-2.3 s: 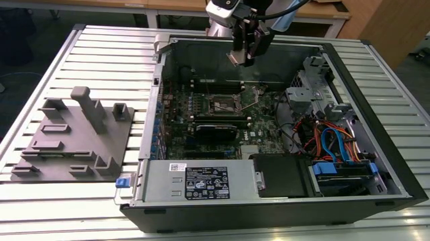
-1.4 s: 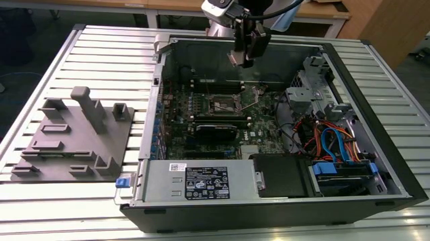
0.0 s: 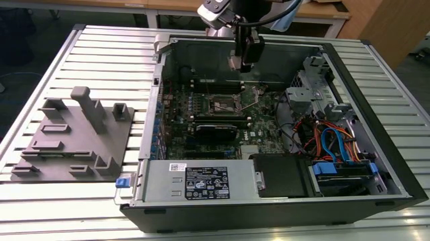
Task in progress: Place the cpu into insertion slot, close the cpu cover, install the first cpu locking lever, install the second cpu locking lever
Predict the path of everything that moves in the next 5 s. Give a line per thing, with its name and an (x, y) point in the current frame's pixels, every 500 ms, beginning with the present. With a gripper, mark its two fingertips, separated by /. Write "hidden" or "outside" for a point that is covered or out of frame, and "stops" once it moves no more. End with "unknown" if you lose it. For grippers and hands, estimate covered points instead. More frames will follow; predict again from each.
silver CPU chip: (239, 62) (237, 63) (236, 64) (235, 65) (235, 66) (234, 68) (234, 69) stops
gripper: (243, 77)/(238, 64) (241, 78)/(237, 65) (239, 79)/(235, 66) (239, 79)/(235, 66) (239, 79)/(235, 66) (239, 80)/(235, 67) (238, 83)/(235, 69) (237, 84)/(234, 71) stops

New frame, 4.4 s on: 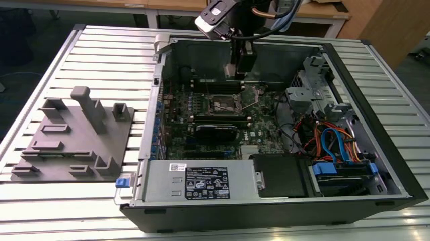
silver CPU chip: (233, 71) (233, 72) (233, 73) (233, 74) (233, 76) (232, 77) (232, 78) (232, 80) (231, 81) stops
gripper: (237, 85)/(234, 72) (237, 86)/(234, 73) (236, 88)/(233, 75) (236, 90)/(233, 77) (236, 91)/(233, 78) (236, 91)/(233, 78) (236, 91)/(233, 78) (235, 93)/(232, 80) (234, 95)/(232, 82) (234, 96)/(231, 83) (233, 98)/(231, 86)

